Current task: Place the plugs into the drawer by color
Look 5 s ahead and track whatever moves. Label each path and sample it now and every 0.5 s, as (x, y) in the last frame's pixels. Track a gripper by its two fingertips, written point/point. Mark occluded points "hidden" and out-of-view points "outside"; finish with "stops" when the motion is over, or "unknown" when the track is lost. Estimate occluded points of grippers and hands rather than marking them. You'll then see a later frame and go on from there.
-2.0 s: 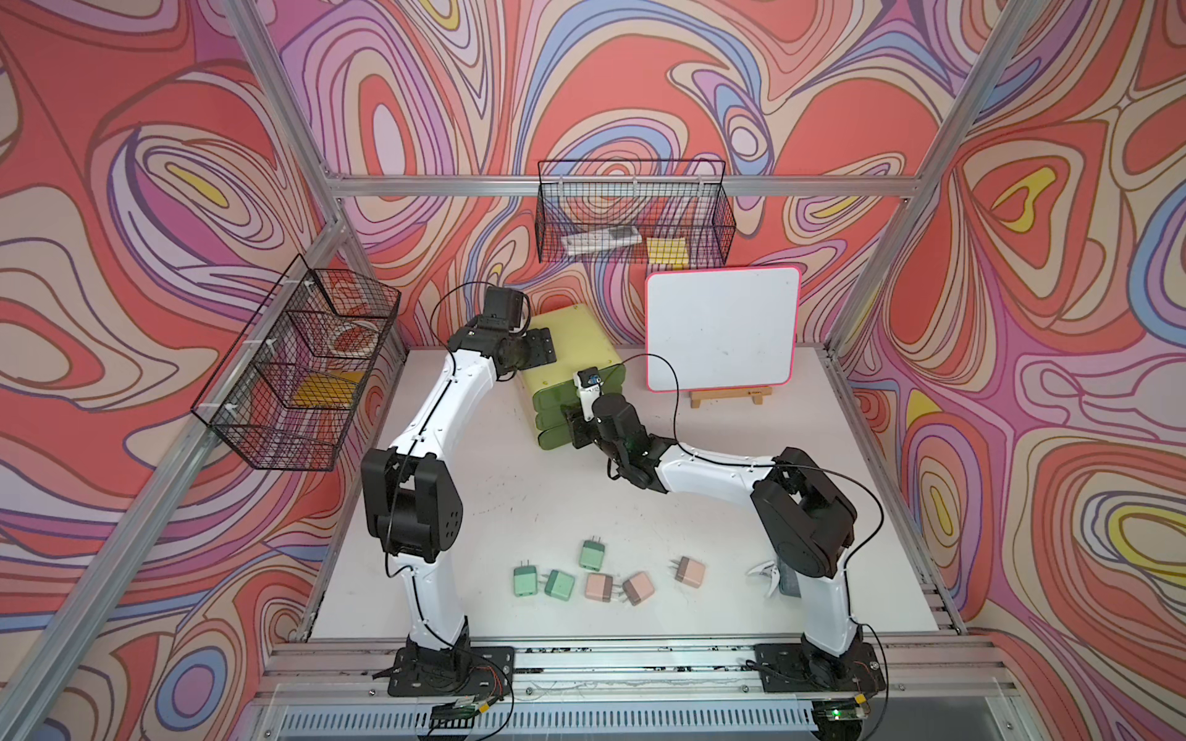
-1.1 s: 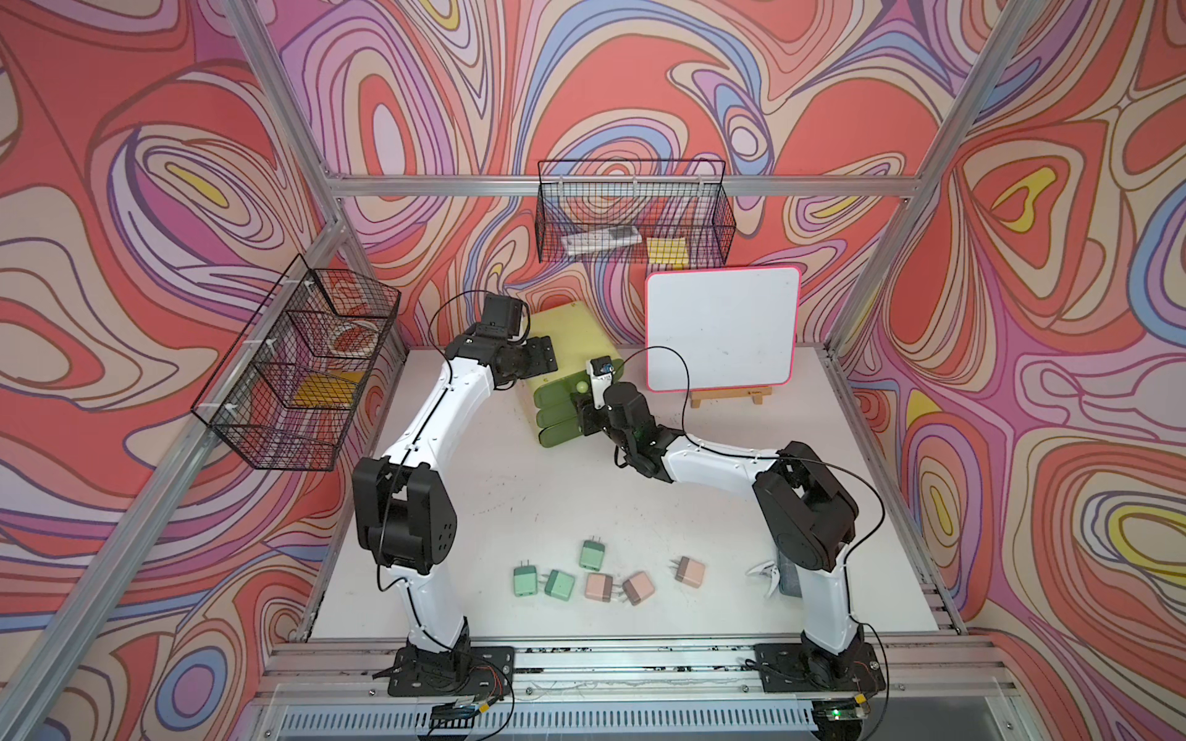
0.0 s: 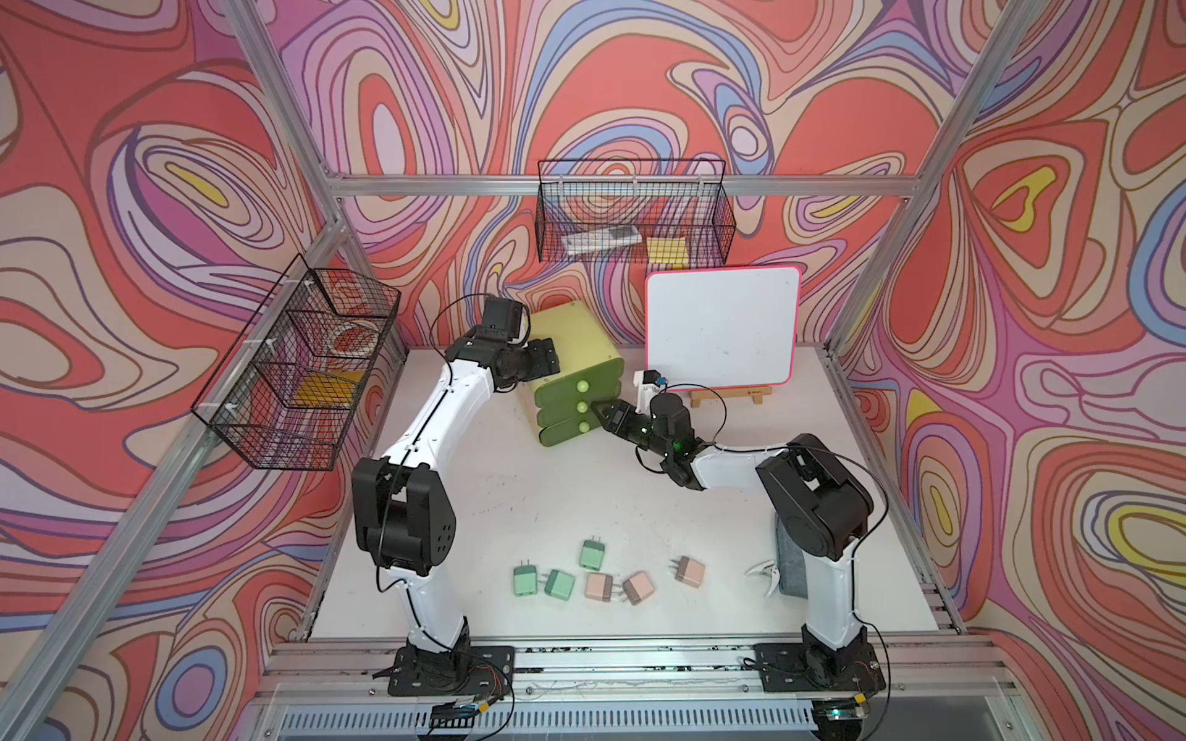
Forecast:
green drawer: (571, 383) (571, 383) (571, 383) (571, 383) (572, 385) (573, 387) (573, 387) (573, 387) (573, 387) (577, 399) (583, 410)
right gripper: (593, 411)/(599, 400) (587, 411)/(593, 400) (580, 408)/(586, 396) (580, 408)/(584, 398) (582, 411)/(586, 403) (586, 416)/(590, 408) (586, 416)/(590, 407) (582, 415)/(588, 406) (583, 415)/(587, 407) (587, 425)/(591, 418) (597, 441)/(601, 433)

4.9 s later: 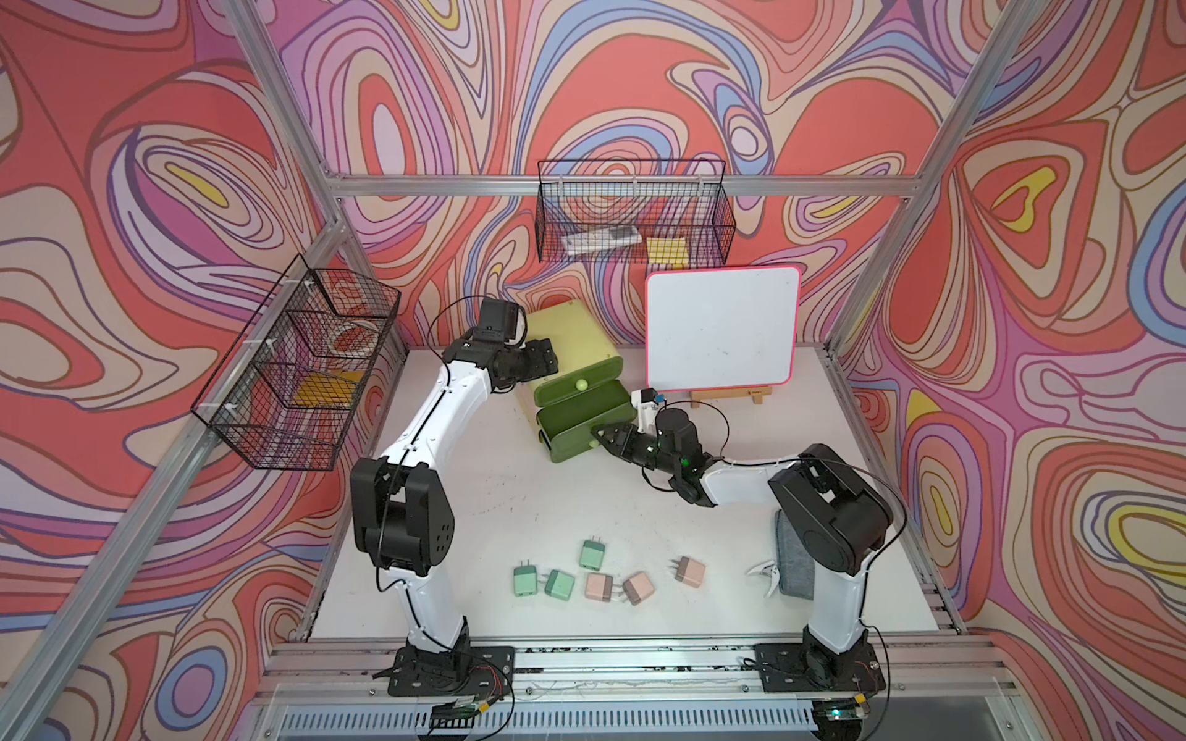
right gripper: (595, 437)/(599, 430) (606, 454)/(610, 446) (608, 461)/(612, 452) (610, 445)/(615, 433) (587, 400)/(595, 387) (578, 395)/(586, 383) (576, 469)/(589, 458) (576, 561)/(591, 552) (580, 572)/(599, 561) (589, 571)/(608, 559) (604, 558)/(621, 548)

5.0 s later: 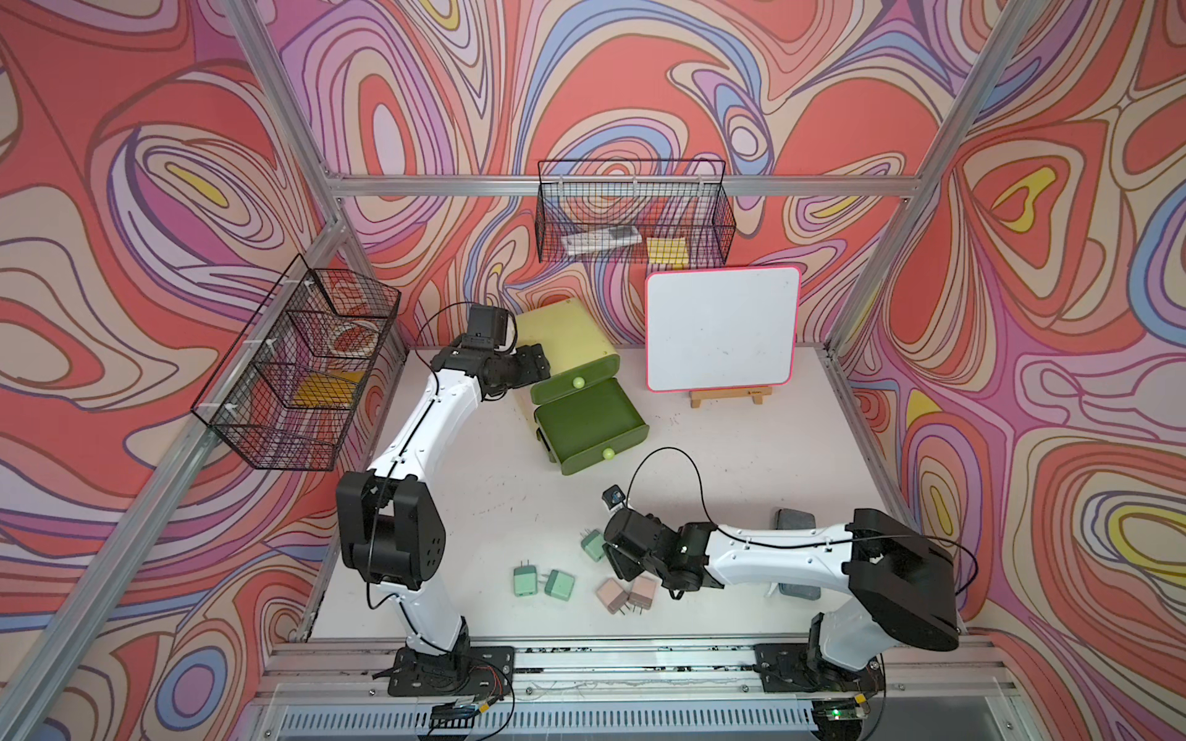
green plug: (595, 545) hidden hidden hidden hidden hidden hidden hidden (621, 424) stops
right gripper: (604, 558)/(621, 548) (582, 558)/(600, 545) (587, 527)/(605, 517) (603, 469)/(622, 460) (600, 434)/(619, 425) (608, 428)/(627, 418) (606, 428)/(628, 417) (578, 472)/(599, 461) (550, 593)/(567, 576) stops

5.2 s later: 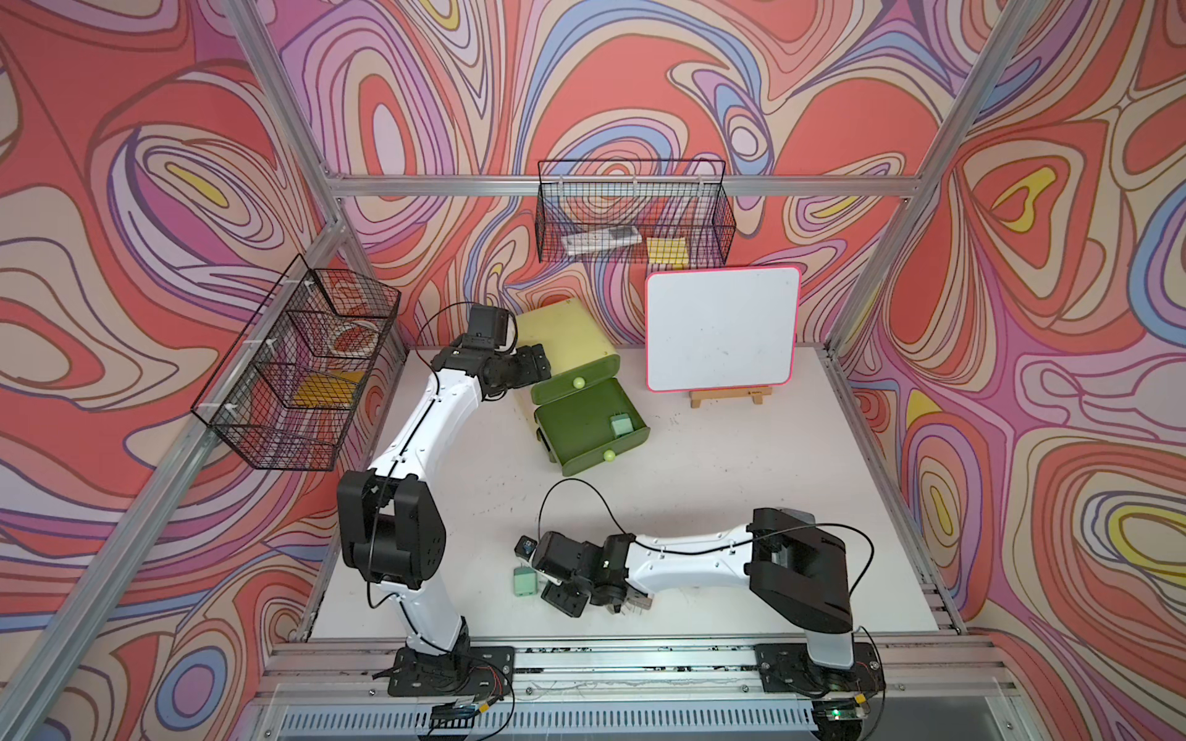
right gripper: (547, 597)/(563, 580) (548, 595)/(563, 580) (551, 541)/(566, 528) (567, 464)/(583, 452) (579, 434)/(597, 423) (587, 437)/(606, 426) (585, 436)/(607, 425) (584, 435)/(607, 424) (547, 522)/(567, 509) (521, 586)/(539, 570) (518, 596)/(535, 578)

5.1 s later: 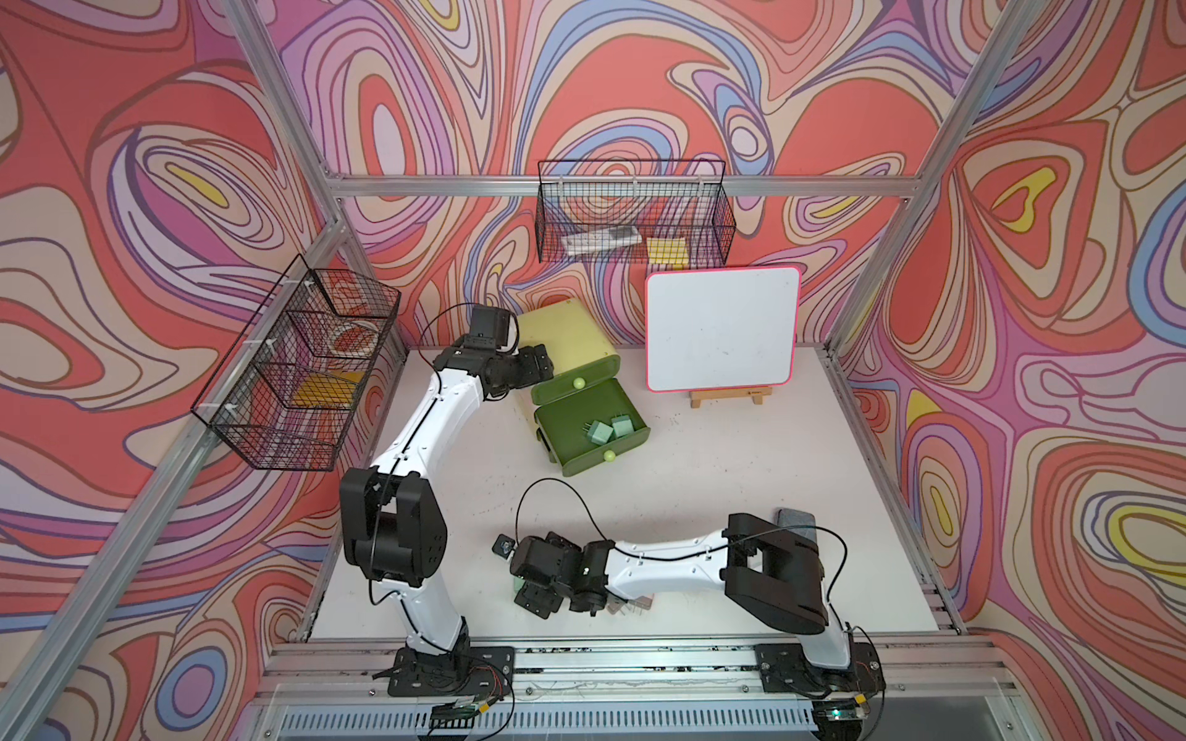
right gripper: (517, 598)/(534, 580) (521, 595)/(538, 580) (509, 593)/(529, 581) (509, 594)/(528, 583) (513, 596)/(531, 585) (525, 589)/(544, 580) (528, 581)/(546, 571) (529, 560)/(545, 549) (539, 521)/(556, 510) (555, 459)/(573, 449) (558, 447)/(577, 437)

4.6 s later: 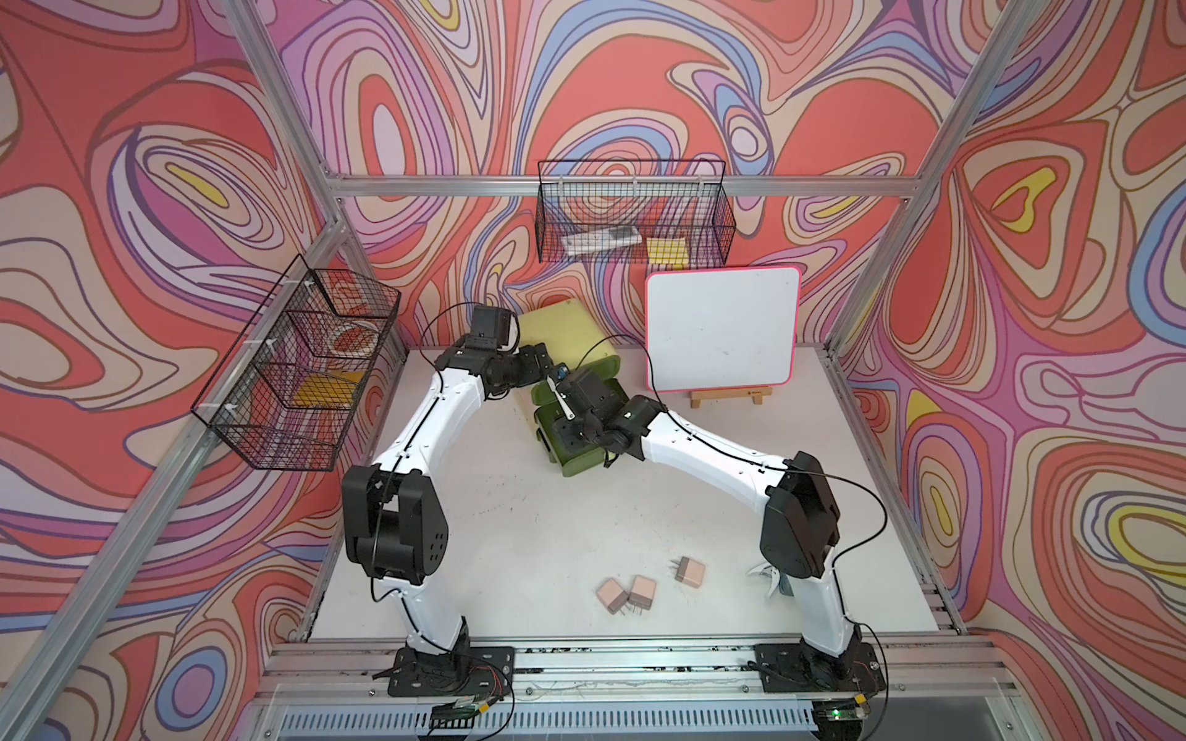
green drawer: (591, 424) (591, 424) (591, 424) (591, 424) (591, 424) (589, 421) (587, 418) (580, 409) (573, 397) (569, 388) (567, 383)
green plug: hidden hidden hidden (569, 445) (569, 444) (568, 440) (566, 436) (557, 422) (549, 409) hidden hidden
left gripper: (547, 345)/(554, 372) (545, 345)/(552, 372) (539, 338)/(547, 366) (526, 317)/(535, 344) stops
right gripper: (560, 441)/(578, 432) (558, 448)/(576, 439) (567, 451)/(589, 442) (600, 462)/(619, 453) (606, 473)/(623, 466) (599, 469)/(615, 462) (592, 464)/(607, 457) (579, 454)/(594, 446) (570, 444)/(585, 437) (564, 435)/(579, 427) (576, 434)/(587, 425)

